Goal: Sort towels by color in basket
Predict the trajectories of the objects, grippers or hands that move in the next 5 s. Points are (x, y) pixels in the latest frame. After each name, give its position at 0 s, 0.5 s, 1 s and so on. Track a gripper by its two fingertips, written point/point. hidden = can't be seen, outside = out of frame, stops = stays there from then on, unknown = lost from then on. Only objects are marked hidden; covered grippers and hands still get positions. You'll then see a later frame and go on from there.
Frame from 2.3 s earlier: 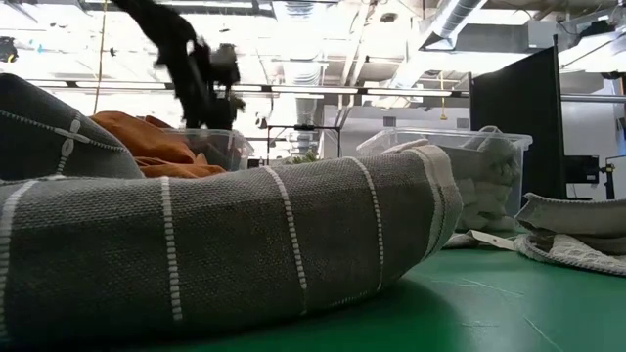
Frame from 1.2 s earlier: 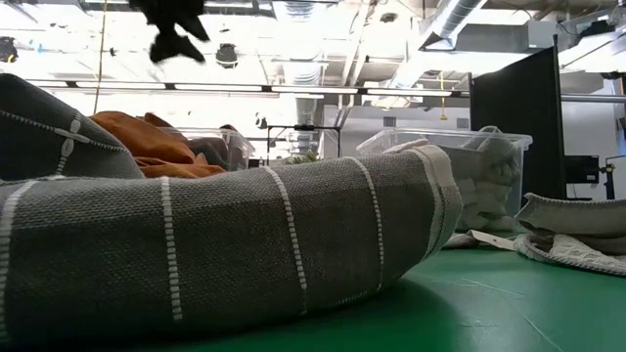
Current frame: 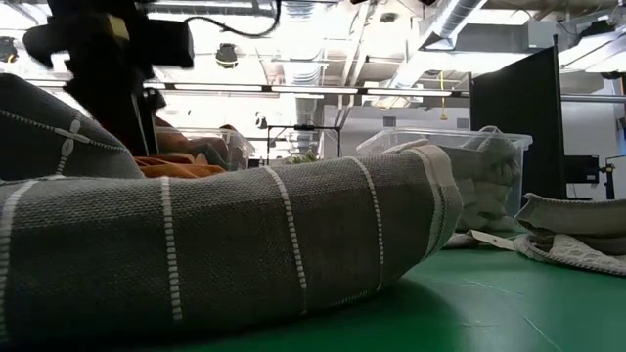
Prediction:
orange towel: (147, 170) (161, 172) (223, 65) (218, 63) (213, 61) (161, 135) (168, 145) (176, 153) (178, 150) stops
gray checked towel: (201, 230) (230, 240) stops
robot's left gripper: (155, 158)/(146, 152) (184, 165)/(183, 164) (222, 16)/(222, 16) outside (202, 27)/(202, 27) (170, 126)/(170, 126) (181, 154)/(182, 154) (177, 199)/(180, 199) (187, 181)/(201, 176) (195, 128)/(213, 119) (205, 116)/(221, 102)

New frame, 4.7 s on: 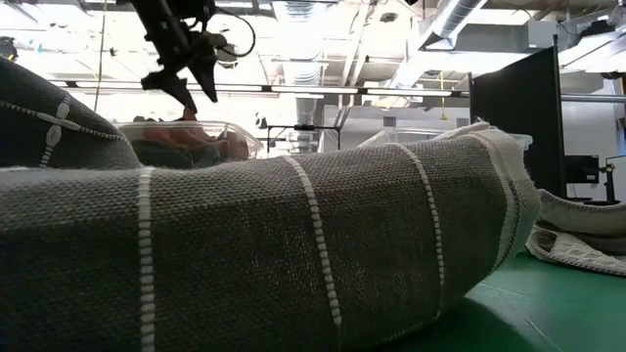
white towel: hidden hidden hidden hidden hidden hidden hidden (178, 44) (201, 36) (230, 26) (258, 17)
gray checked towel: (230, 240) (230, 240) (230, 240) (230, 240) (231, 240) (235, 240) (241, 231) (252, 211) (249, 208) (243, 209) (236, 210)
robot's left gripper: (198, 109)/(215, 99) (201, 153)/(219, 142) (218, 142)/(235, 128) (173, 58)/(173, 30) (78, 104)/(57, 70) (62, 175)/(11, 168) (35, 223)/(28, 224) (153, 6)/(152, 6) outside outside outside

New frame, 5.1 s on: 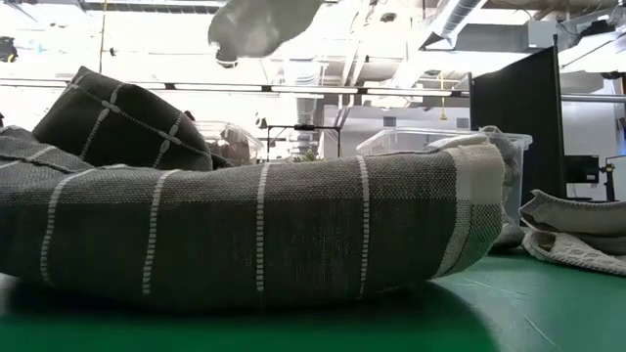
white towel: (264, 15) (291, 9) (324, 17) (380, 78) (435, 140) (438, 142) (438, 137) (438, 134) (438, 136) (438, 138) (441, 144)
robot's right gripper: outside outside outside (404, 99)/(405, 99) (436, 176)/(438, 176) (446, 185)/(450, 185) (435, 128)/(457, 135) (393, 87)/(414, 98) (412, 174)/(435, 184) (407, 121)/(429, 135) (394, 183)/(416, 195)

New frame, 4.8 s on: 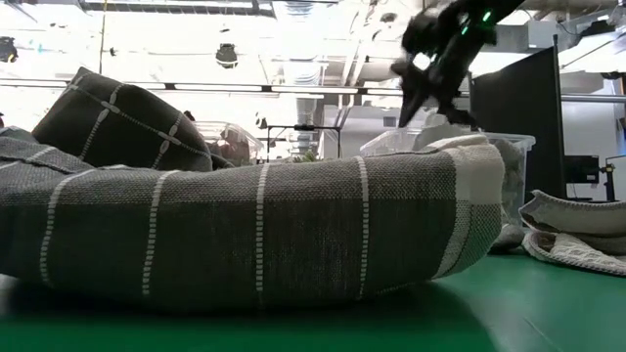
white towel: (438, 138) (445, 153) stops
gray checked towel: (235, 210) (235, 210) (235, 210) (235, 210) (235, 210) (233, 212) (220, 212) (223, 162) (355, 58) (506, 50) (469, 57)
clear bin of light towels: (448, 179) (455, 179) (462, 179) stops
robot's right gripper: (397, 128)/(418, 145) (399, 179)/(422, 192) (404, 84)/(423, 103) (365, 2)/(379, 39) (268, 21)/(293, 66) (209, 108)/(236, 132) (199, 177)/(209, 182) (226, 25)/(226, 26) outside outside outside

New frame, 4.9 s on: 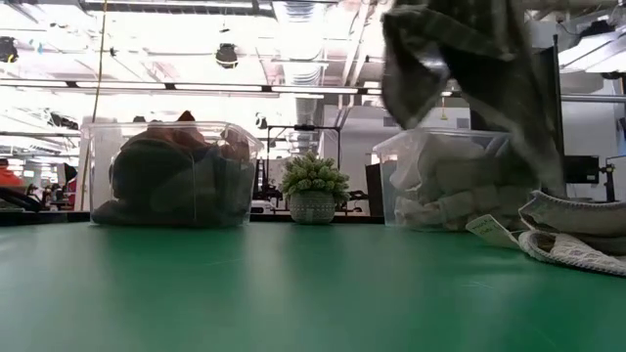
white towel: (445, 151) (445, 151) (445, 151) (445, 151) (445, 151) (445, 151) (445, 151) (442, 156) (440, 162) stops
gray checked towel: (474, 64) (448, 31) (443, 33) (444, 44) (446, 66) (448, 103) (449, 124) (438, 138) stops
robot's right gripper: outside outside outside outside outside (472, 31)/(473, 31) (472, 115)/(473, 115) (440, 186)/(444, 186) (432, 164)/(450, 170) (415, 82)/(433, 94) (387, 138)/(401, 142)

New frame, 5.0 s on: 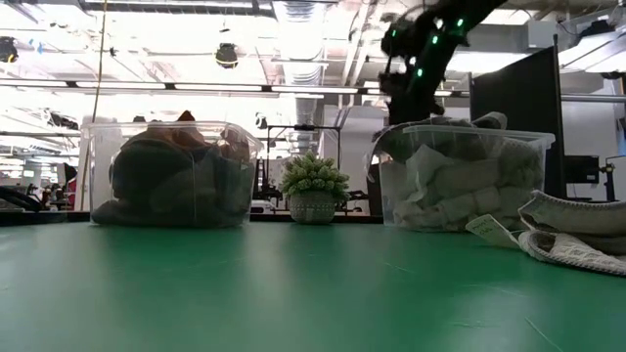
gray checked towel: (438, 139) (438, 136) (452, 110) (448, 123) (442, 133) (437, 137) (435, 132) (434, 131) (439, 133) (442, 146) (441, 145)
robot's right gripper: (387, 138)/(401, 142) (394, 140)/(395, 140) (426, 76)/(427, 77) (454, 128)/(455, 128) (449, 197)/(452, 197) (439, 152)/(453, 154) (425, 57)/(433, 73) (415, 107)/(419, 112) (426, 123)/(426, 123) (415, 174)/(415, 175) (406, 132)/(422, 152)

